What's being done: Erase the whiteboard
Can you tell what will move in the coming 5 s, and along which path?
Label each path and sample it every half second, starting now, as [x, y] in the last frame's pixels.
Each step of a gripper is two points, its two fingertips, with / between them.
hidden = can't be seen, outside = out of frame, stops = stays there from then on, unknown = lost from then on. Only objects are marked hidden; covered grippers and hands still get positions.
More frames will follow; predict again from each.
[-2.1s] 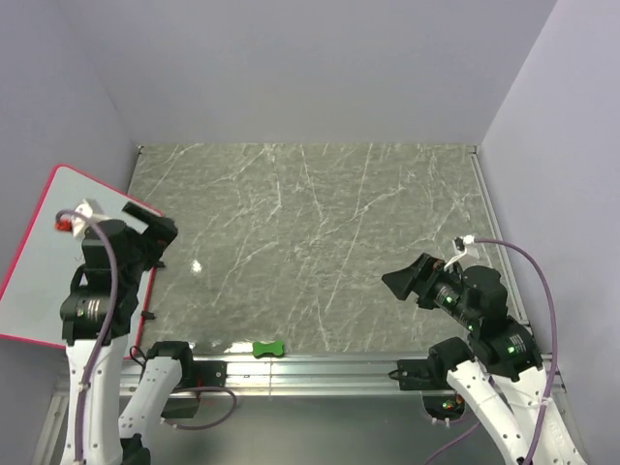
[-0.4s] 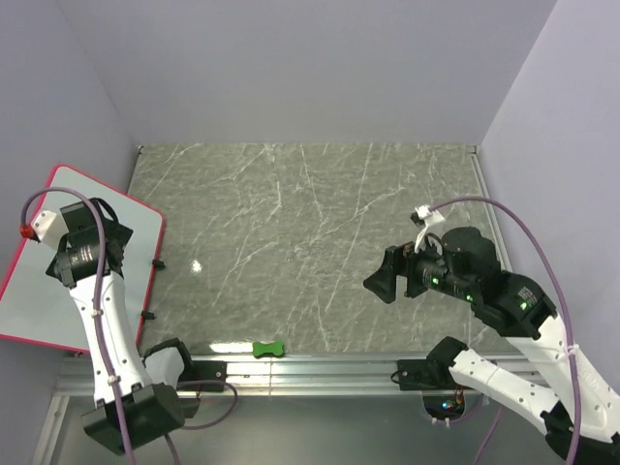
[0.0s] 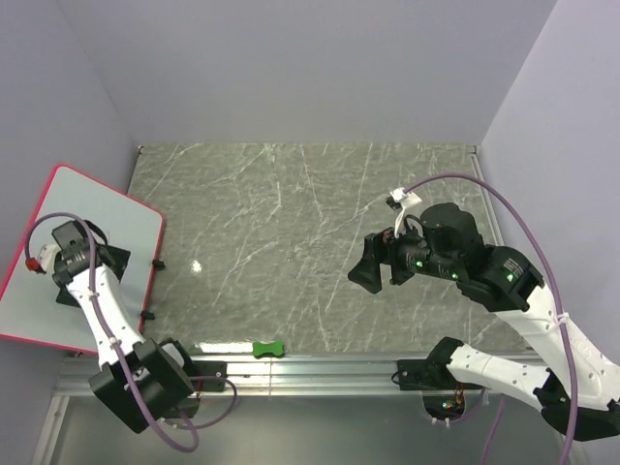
red-framed whiteboard: [81, 265] [81, 265] [81, 265] [81, 265] [81, 265] [81, 265] [81, 265] [82, 262] [121, 231] [157, 205] [181, 192]
robot's left gripper: [107, 303]/[120, 267] [85, 301]/[99, 263] [149, 271]/[167, 245] [163, 262]/[181, 238] [151, 272]/[168, 248] [154, 277]/[166, 258] [158, 269]/[167, 254] [161, 261]/[161, 260] [188, 240]/[190, 238] [240, 219]/[242, 217] [250, 222]/[265, 211]
robot's right gripper: [350, 274]/[378, 258] [343, 277]/[369, 263] [343, 280]/[370, 267] [336, 280]/[363, 270] [333, 279]/[360, 270] [332, 279]/[359, 271] [331, 280]/[358, 271] [332, 281]/[358, 271] [337, 284]/[363, 274] [357, 291]/[384, 282] [363, 293]/[390, 284]

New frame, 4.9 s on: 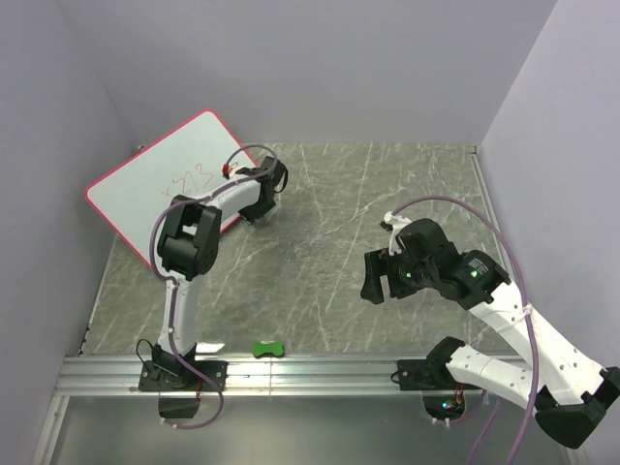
red-framed whiteboard: [181, 192] [181, 192] [181, 192] [181, 192] [181, 192] [182, 190] [187, 186] [189, 184] stops
robot's left gripper: [249, 221]/[261, 211] [265, 223]/[283, 216] [146, 204]/[173, 183] [131, 243]/[155, 220] [114, 253]/[132, 229] [134, 238]/[145, 220] [148, 219]/[152, 213] [155, 217]/[158, 213] [158, 217]/[161, 213] stops
robot's right gripper: [363, 293]/[390, 284] [364, 291]/[392, 282] [359, 287]/[390, 278] [359, 286]/[389, 276] [352, 287]/[382, 275] [344, 285]/[375, 274] [323, 290]/[351, 276] [289, 348]/[305, 317] [258, 360]/[270, 326] [264, 361]/[276, 330] [264, 350]/[266, 345]

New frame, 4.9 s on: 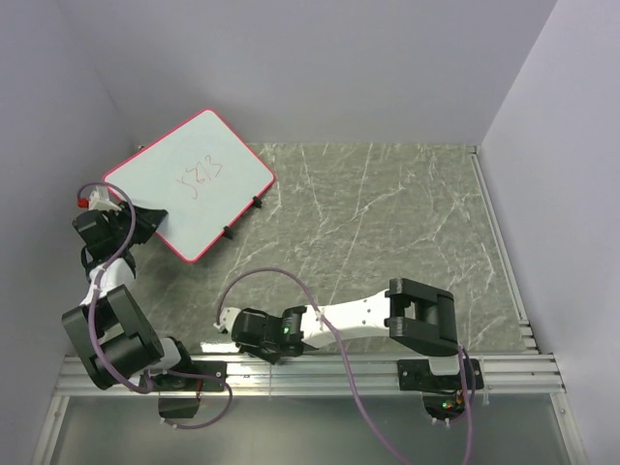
red-framed whiteboard: [192, 182] [196, 181] [203, 179] [211, 184] [224, 192] [247, 205] [250, 208] [252, 207] stops
green eraser: hidden hidden [197, 196] [232, 214] [249, 223] [240, 220] [235, 207] [253, 199] [235, 223] [252, 210] [242, 211]
robot's left gripper: [161, 216]/[164, 212] [164, 214]/[168, 211] [178, 214]/[182, 210] [199, 228]/[202, 224] [220, 241]/[222, 239] [244, 268]/[246, 267] [247, 269]/[249, 268] [247, 268]/[249, 266] [246, 268]/[248, 267] [248, 266]/[250, 265] [249, 263]/[251, 261]
robot's right gripper: [264, 352]/[266, 347] [232, 263]/[238, 258] [195, 203]/[201, 202] [228, 225]/[234, 225] [246, 226]/[252, 226] [236, 225]/[242, 225] [239, 192]/[245, 192] [260, 194]/[266, 195] [226, 233]/[232, 233] [260, 185]/[266, 186] [239, 224]/[245, 224]

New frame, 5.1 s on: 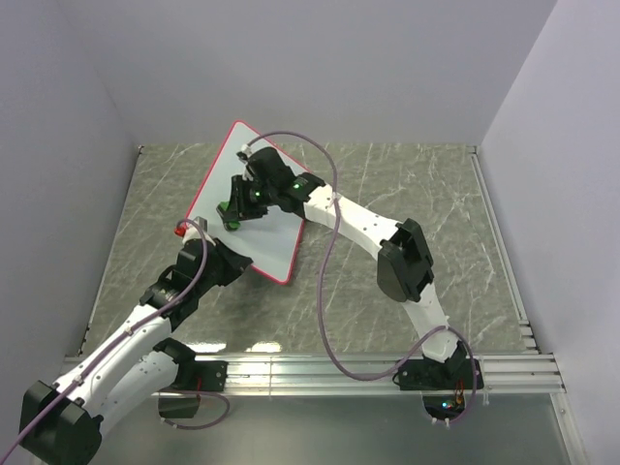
green eraser: [228, 216] [254, 195] [259, 213] [253, 228] [264, 215] [248, 193] [256, 179] [268, 180] [242, 178] [272, 179] [266, 175]
robot's left gripper: [249, 262]/[251, 261] [249, 262]/[251, 260] [249, 262]/[251, 260] [245, 265]/[248, 264] [247, 263]/[249, 262] [249, 261]/[251, 259] [248, 263]/[251, 261] [244, 272]/[246, 270] stops
robot's right gripper: [226, 220]/[232, 220] [265, 197]/[271, 198] [253, 210]/[260, 211] [247, 240]/[253, 240] [266, 222]/[272, 224] [227, 190]/[232, 192] [266, 179]/[271, 182] [271, 186]/[276, 189] [231, 181]/[235, 184] [269, 181]/[275, 184] [263, 178]/[269, 181]

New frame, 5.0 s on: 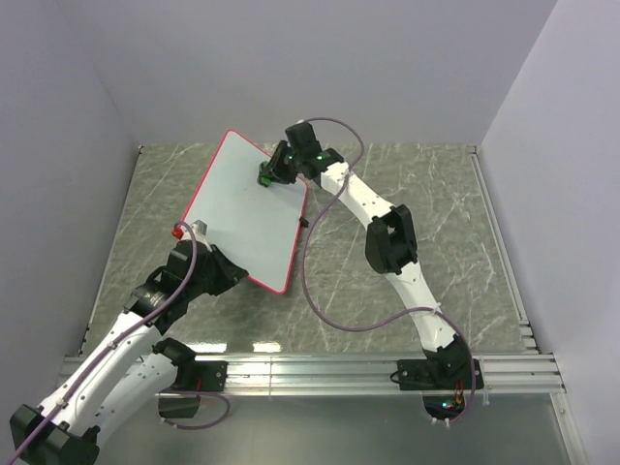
green eraser: [265, 174] [235, 166] [268, 179] [272, 185] [267, 191] [259, 202] [242, 214] [269, 206] [326, 208] [344, 248] [354, 269]
robot's left gripper: [244, 275]/[246, 274] [245, 276]/[247, 274] [244, 276]/[247, 275] [244, 276]/[247, 275] [245, 277]/[248, 276] [256, 312]/[256, 312] [257, 316]/[257, 316] [254, 306]/[254, 306] [240, 247]/[256, 244] [221, 219]/[250, 214] [208, 223]/[243, 216]
robot's right gripper: [260, 176]/[266, 179] [229, 168]/[234, 172] [271, 184]/[276, 187] [251, 179]/[257, 183] [233, 185]/[239, 188] [260, 206]/[267, 208] [230, 220]/[236, 221] [267, 192]/[273, 194] [332, 233]/[340, 235] [343, 251]/[374, 254] [358, 230]/[387, 235]

